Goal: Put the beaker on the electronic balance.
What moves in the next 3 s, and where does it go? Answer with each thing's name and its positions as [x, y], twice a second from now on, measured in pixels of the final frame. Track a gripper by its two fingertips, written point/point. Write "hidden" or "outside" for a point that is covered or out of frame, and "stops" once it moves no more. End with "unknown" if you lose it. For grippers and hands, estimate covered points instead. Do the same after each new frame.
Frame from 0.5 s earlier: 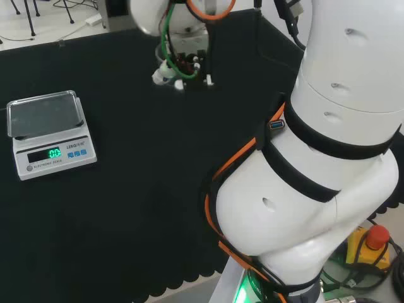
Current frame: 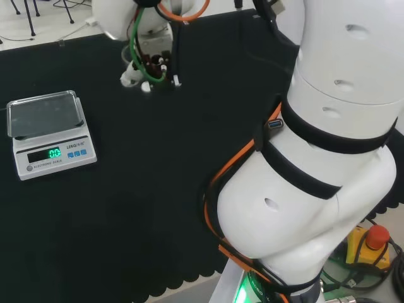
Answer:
clear glass beaker: [134, 68] [110, 70] [85, 72] [66, 77] [47, 86] [43, 97] [43, 102]
robot gripper: [127, 78]/[146, 69] [102, 81]/[121, 71] [78, 83]/[97, 72] [59, 89]/[78, 78] [41, 99]/[60, 88] [36, 109]/[55, 98] [37, 114]/[56, 103]

